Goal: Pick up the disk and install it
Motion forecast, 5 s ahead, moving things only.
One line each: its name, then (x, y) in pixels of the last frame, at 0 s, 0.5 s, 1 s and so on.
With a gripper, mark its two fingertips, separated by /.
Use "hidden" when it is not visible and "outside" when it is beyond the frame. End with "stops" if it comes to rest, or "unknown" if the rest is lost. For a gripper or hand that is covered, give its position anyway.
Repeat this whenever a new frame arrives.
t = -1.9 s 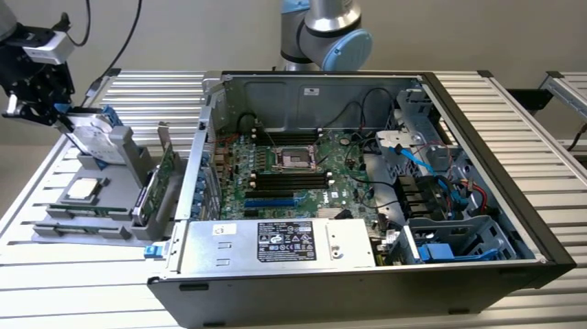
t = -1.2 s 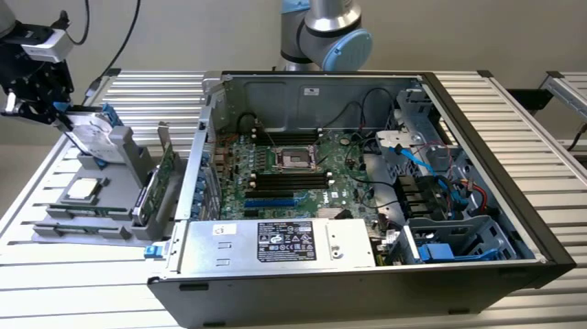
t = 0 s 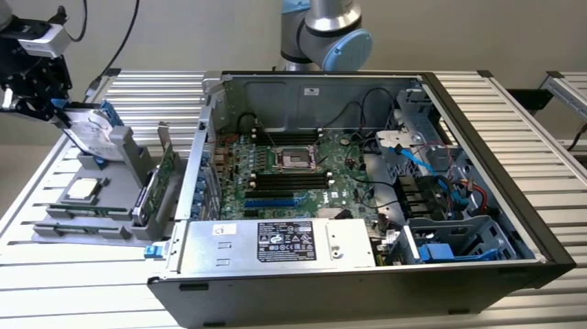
hard drive in blue caddy: (96, 133) (96, 131) (95, 130) (94, 128) (93, 125) (92, 123) (90, 120) (89, 118) (88, 114) (87, 110) (86, 105)
gripper: (65, 126)/(71, 117) (64, 125)/(70, 115) (63, 123)/(69, 113) (62, 121)/(68, 111) (61, 119)/(67, 109) (59, 117)/(66, 107) (58, 114)/(64, 105) (56, 111)/(62, 102) (54, 108)/(60, 99) (52, 105)/(58, 95) (49, 99)/(56, 90)

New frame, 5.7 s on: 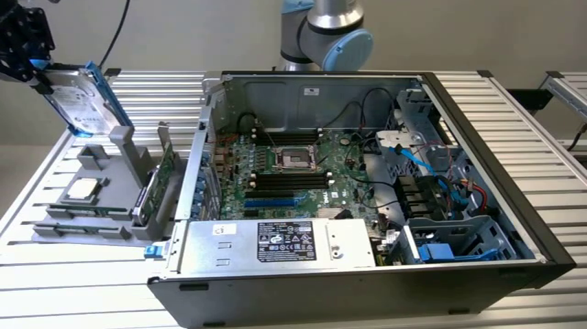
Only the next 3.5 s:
hard drive in blue caddy: (84, 100) (85, 92) (87, 86) (90, 81) (94, 74) (99, 67) (106, 59) (114, 51)
gripper: (48, 91)/(55, 81) (48, 85)/(55, 75) (50, 78)/(57, 68) (53, 70)/(60, 60) (56, 62)/(64, 53) (62, 55)/(69, 45) (69, 47)/(76, 37) (77, 39)/(84, 30)

